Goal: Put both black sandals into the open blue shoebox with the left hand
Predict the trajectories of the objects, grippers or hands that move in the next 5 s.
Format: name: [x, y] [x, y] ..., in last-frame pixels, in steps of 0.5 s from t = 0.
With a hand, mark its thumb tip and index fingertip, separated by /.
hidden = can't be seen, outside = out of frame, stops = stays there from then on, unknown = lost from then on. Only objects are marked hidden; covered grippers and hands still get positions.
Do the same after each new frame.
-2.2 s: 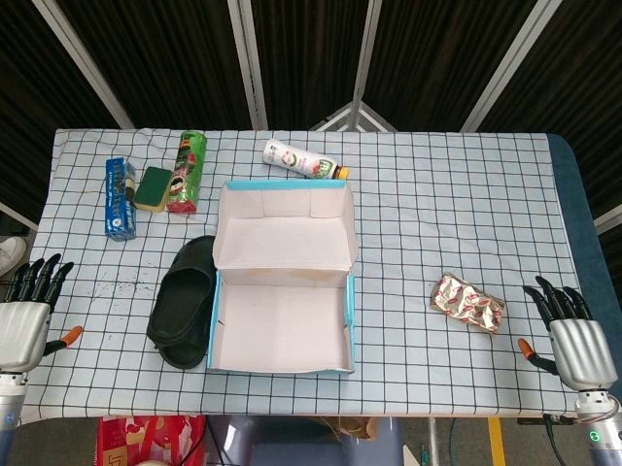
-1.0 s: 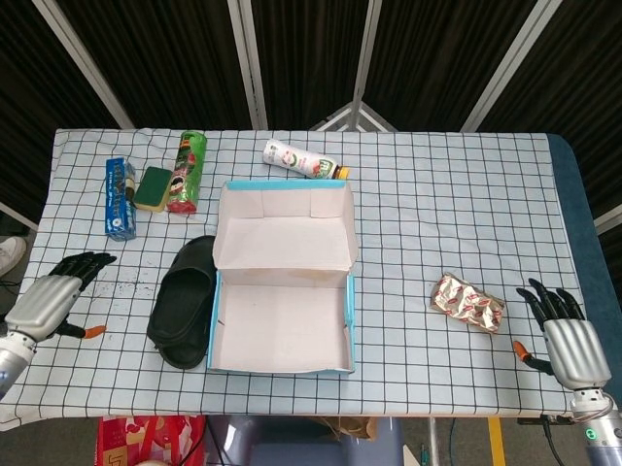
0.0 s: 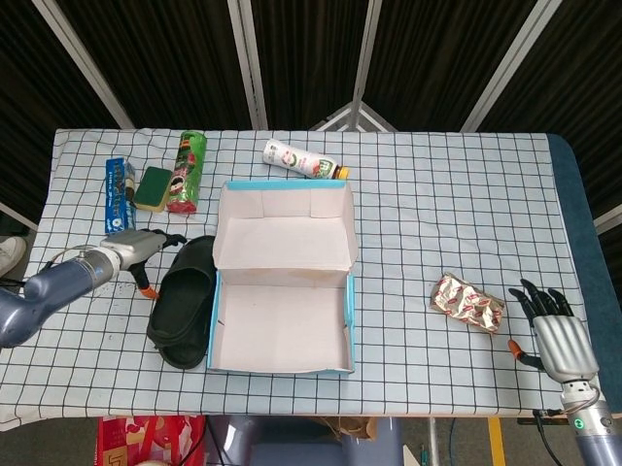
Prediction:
black sandal: [183, 290] [183, 290] [183, 290] [182, 291] [181, 295] [167, 284] [192, 274] [249, 272] [267, 280] [288, 286] [295, 293]
left robot hand: [156, 296]/[186, 240] [172, 288]/[198, 233] [186, 286]/[211, 232] [190, 288]/[211, 237] [184, 290]/[203, 240] [168, 274]/[188, 222] [196, 268]/[225, 217] [260, 277]/[304, 228] [289, 290]/[335, 255] [308, 296]/[356, 275] [314, 301]/[363, 287]

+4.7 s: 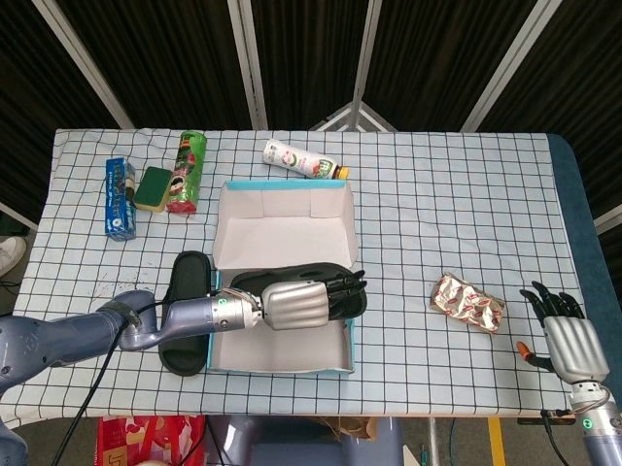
black sandal: [297, 292] [293, 294] [292, 299] [288, 302] [284, 302] [280, 305] stops
left robot hand: [316, 301]/[365, 287] [313, 302]/[361, 287] [311, 306]/[357, 291] [308, 308]/[352, 293] [304, 308]/[346, 291] [301, 311]/[342, 293] [300, 310]/[340, 292] [298, 309]/[336, 290] [293, 306]/[334, 287] [275, 296]/[319, 273] [208, 296]/[249, 257]

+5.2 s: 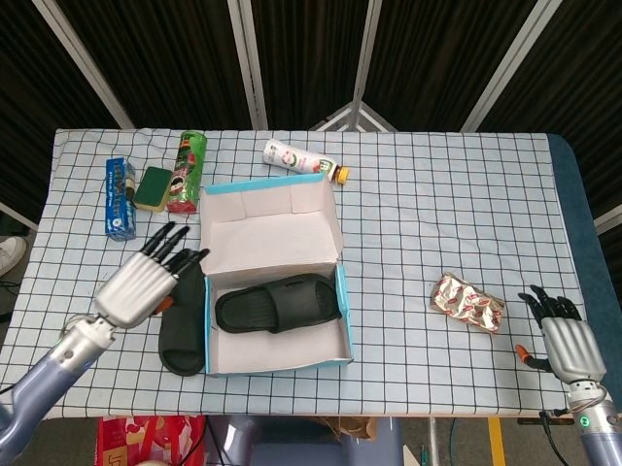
black sandal: [186, 314] [186, 314] [186, 314] [186, 314] [186, 313] [187, 310] [187, 309] [187, 309] [187, 308] [177, 303] [152, 290]
left robot hand: [170, 301]/[208, 251] [123, 351]/[130, 287] [151, 358]/[161, 301] [162, 357]/[176, 303] [165, 356]/[182, 304] [169, 351]/[185, 298] [172, 348]/[185, 296] [174, 348]/[186, 296] [175, 348]/[186, 295] [166, 344]/[176, 290] [140, 334]/[149, 283]

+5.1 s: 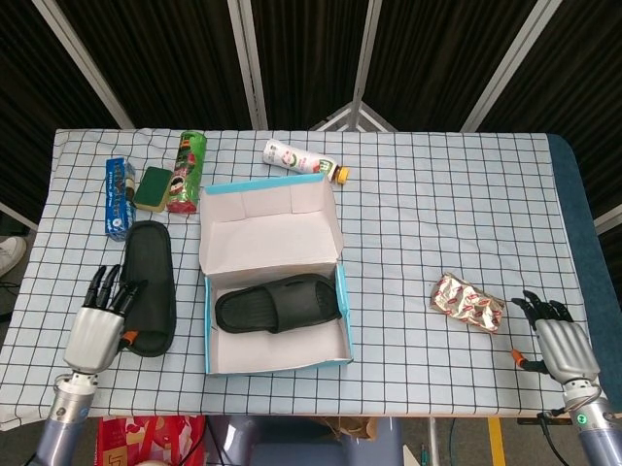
black sandal: [149, 288] [193, 262] [267, 308] [277, 333] [274, 337] [275, 338] [272, 338] stops
left robot hand: [137, 333]/[146, 282] [147, 312]/[180, 284] [245, 334]/[277, 321] [268, 345]/[299, 340] [269, 347]/[297, 342] [272, 348]/[297, 342] [269, 346]/[295, 339] [265, 342]/[293, 326] [259, 343]/[290, 322] [253, 347]/[287, 325] [256, 343]/[285, 319]

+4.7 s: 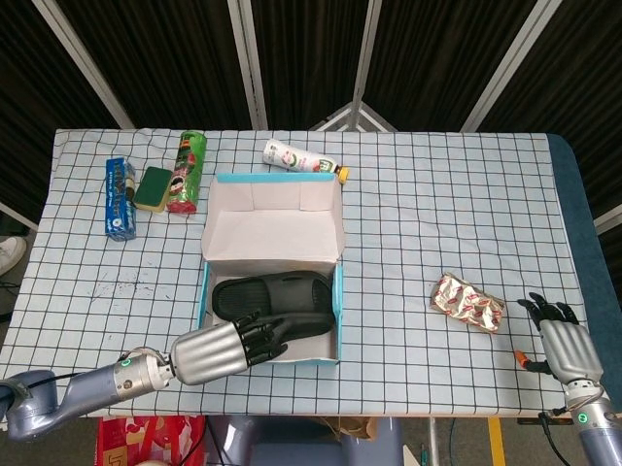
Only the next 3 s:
left robot hand: [251, 349]/[287, 325] [260, 337]/[284, 313] [261, 340]/[282, 318] [259, 346]/[279, 326] [259, 346]/[278, 326] [252, 347]/[270, 318] [106, 330]/[98, 266]

